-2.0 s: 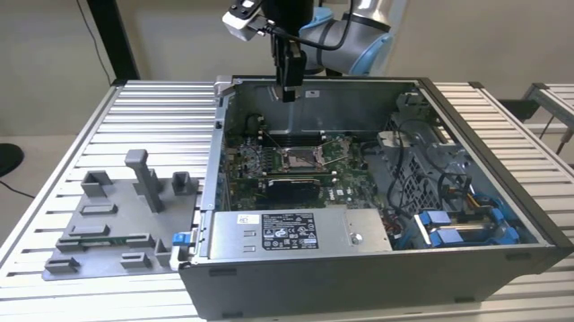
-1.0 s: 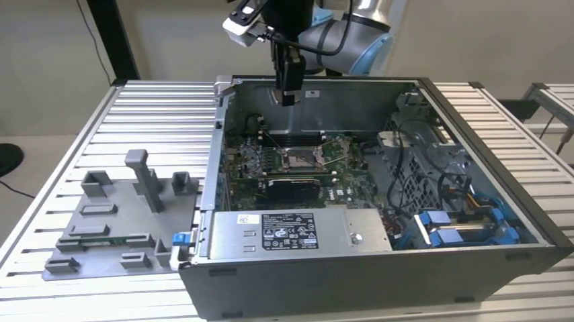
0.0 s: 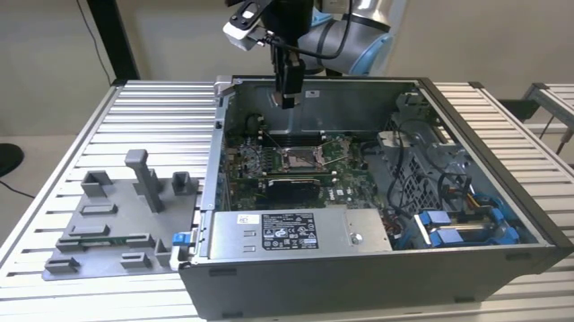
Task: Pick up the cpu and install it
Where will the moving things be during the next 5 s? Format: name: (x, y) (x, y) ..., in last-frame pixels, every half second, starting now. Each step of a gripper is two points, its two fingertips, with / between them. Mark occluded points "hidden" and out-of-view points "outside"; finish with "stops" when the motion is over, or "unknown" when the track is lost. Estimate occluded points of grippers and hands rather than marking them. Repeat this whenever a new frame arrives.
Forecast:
square silver CPU: (287, 98) (286, 100) (285, 101) (285, 102) (284, 103) (284, 104) (283, 105) (283, 106) (284, 107) stops

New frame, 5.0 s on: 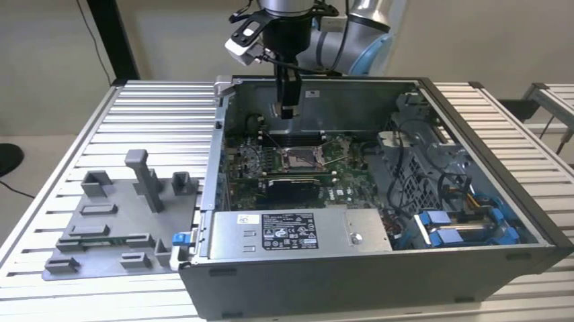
square silver CPU: (286, 110) (287, 110) (287, 110) (289, 111) (290, 111) (291, 111) (292, 112) (292, 115) (292, 118) stops
gripper: (284, 111)/(284, 111) (286, 111)/(286, 111) (286, 111)/(286, 111) (286, 111)/(286, 111) (289, 111)/(289, 111) (291, 111)/(291, 111) (291, 112)/(291, 112) (291, 115)/(291, 115) (290, 118)/(290, 118) (290, 122)/(290, 122) (290, 125)/(290, 125)

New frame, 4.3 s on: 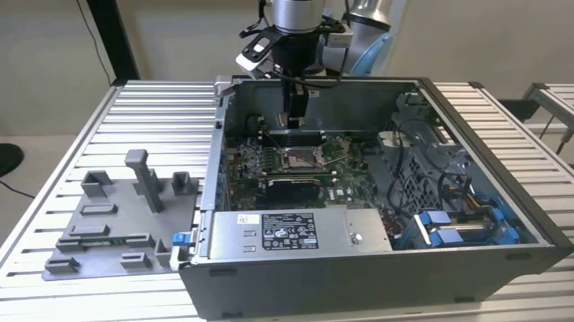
square silver CPU: (291, 120) (292, 122) (293, 123) (294, 125) (297, 126) (299, 126) (301, 126) (301, 127) (300, 128) (301, 132) (301, 135)
gripper: (290, 120)/(290, 120) (290, 124)/(290, 124) (290, 127)/(290, 127) (293, 126)/(293, 126) (297, 127)/(297, 127) (299, 127)/(299, 127) (299, 128)/(299, 128) (300, 128)/(300, 128) (300, 130)/(300, 130) (300, 133)/(300, 133) (301, 136)/(301, 136)

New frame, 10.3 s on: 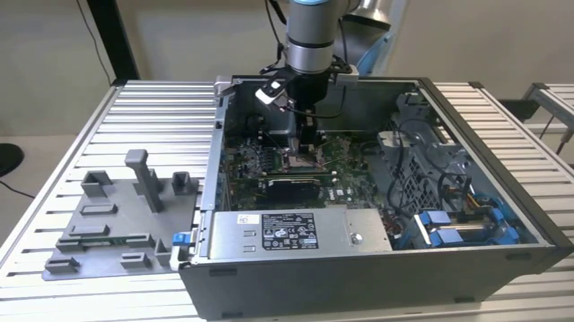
square silver CPU: (301, 145) (301, 147) (301, 148) (301, 150) (301, 153) stops
gripper: (301, 146)/(301, 146) (300, 148)/(300, 148) (301, 149)/(301, 149) (301, 152)/(301, 152) (301, 154)/(301, 154) (300, 155)/(300, 155) stops

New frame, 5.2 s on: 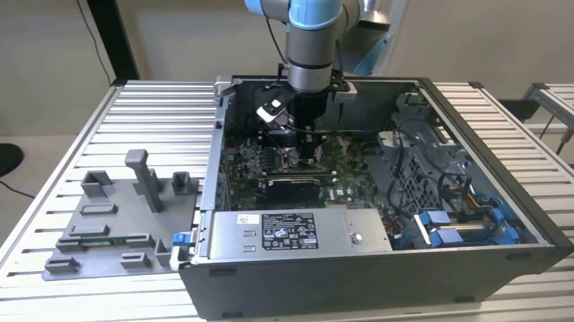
gripper: (300, 159)/(300, 159) (300, 159)/(300, 159) (300, 159)/(300, 159) (300, 160)/(300, 160) (300, 160)/(300, 160) (300, 160)/(300, 160) (300, 160)/(300, 160) (300, 160)/(300, 160) (300, 160)/(300, 160) (304, 169)/(298, 143) (304, 167)/(299, 141)

